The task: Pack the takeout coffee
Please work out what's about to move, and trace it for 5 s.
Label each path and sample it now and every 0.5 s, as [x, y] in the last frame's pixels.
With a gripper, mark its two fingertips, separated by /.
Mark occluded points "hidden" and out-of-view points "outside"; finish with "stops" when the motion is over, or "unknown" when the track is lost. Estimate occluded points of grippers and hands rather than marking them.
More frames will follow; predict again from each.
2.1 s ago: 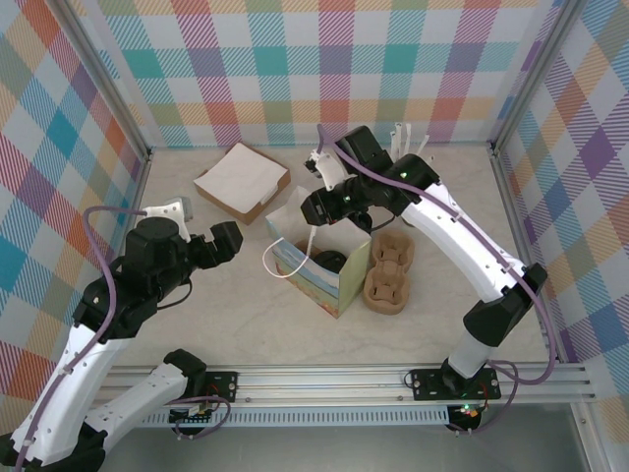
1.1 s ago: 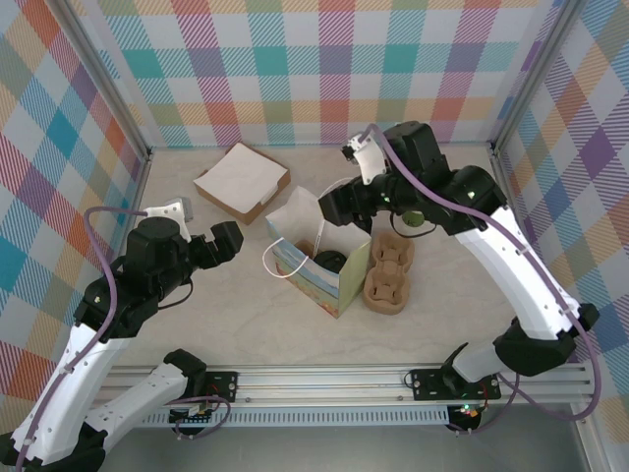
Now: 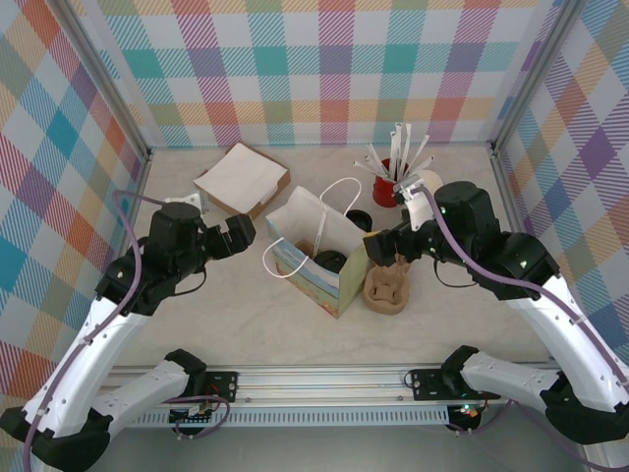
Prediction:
robot's left gripper: [211, 234]/[247, 223] [209, 202]/[245, 187] [183, 193]/[215, 174] [186, 180]/[209, 166] [198, 178]/[216, 169] [212, 186]/[230, 180] [219, 186]/[230, 183] [221, 182]/[229, 181] [223, 185]/[230, 184] [225, 185]/[228, 184] [224, 178]/[224, 178]

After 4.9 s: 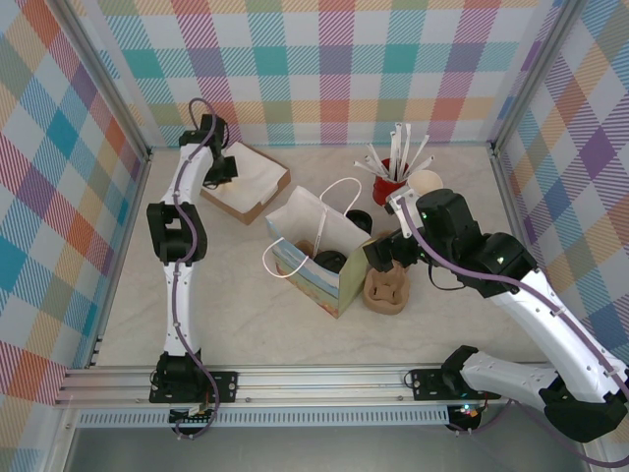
white paper napkin: [240, 177] [238, 172] [219, 139] [234, 124] [248, 145] [263, 166] [277, 187] [289, 191] [302, 196] [313, 202] [314, 212]
robot's left gripper: [225, 181]/[225, 181] [222, 166]/[222, 166] [215, 132]/[215, 132] [231, 122]/[231, 122] [261, 155]/[261, 155] [281, 172]/[281, 172] [290, 179]/[290, 179] [298, 183]/[298, 183] [290, 173]/[295, 185] [223, 196]/[240, 216] [205, 208]/[226, 222]
robot's right gripper: [369, 244]/[403, 222] [369, 245]/[404, 222] [371, 244]/[406, 221] [360, 234]/[390, 200] [332, 221]/[348, 170] [299, 198]/[313, 145] [285, 208]/[294, 158] [284, 207]/[287, 179] [293, 198]/[293, 197] [310, 208]/[311, 207] [312, 222]/[312, 222]

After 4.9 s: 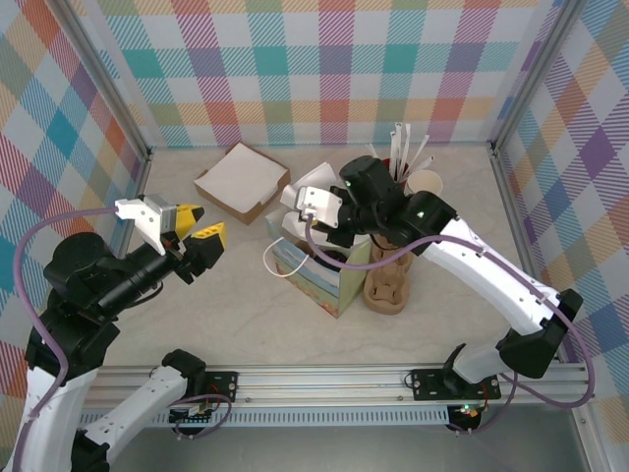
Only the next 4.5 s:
white paper napkin: [314, 208] [313, 224] [311, 227] [310, 230] stops
robot's left gripper: [206, 208]/[227, 223] [204, 208]/[226, 221] [207, 206]/[228, 220] [209, 206]/[230, 220] [213, 212]/[238, 223] [156, 239]/[199, 233] [149, 257]/[194, 248] [166, 255]/[207, 251] [171, 254]/[208, 247] [187, 247]/[222, 243]
robot's right gripper: [312, 219]/[312, 218] [314, 241]/[314, 240] [312, 254]/[312, 250] [311, 258]/[310, 235] [322, 242]/[331, 197] [379, 210]/[413, 179] [418, 221]/[457, 217] [425, 230]/[461, 234] [417, 222]/[451, 223] [418, 219]/[451, 220]

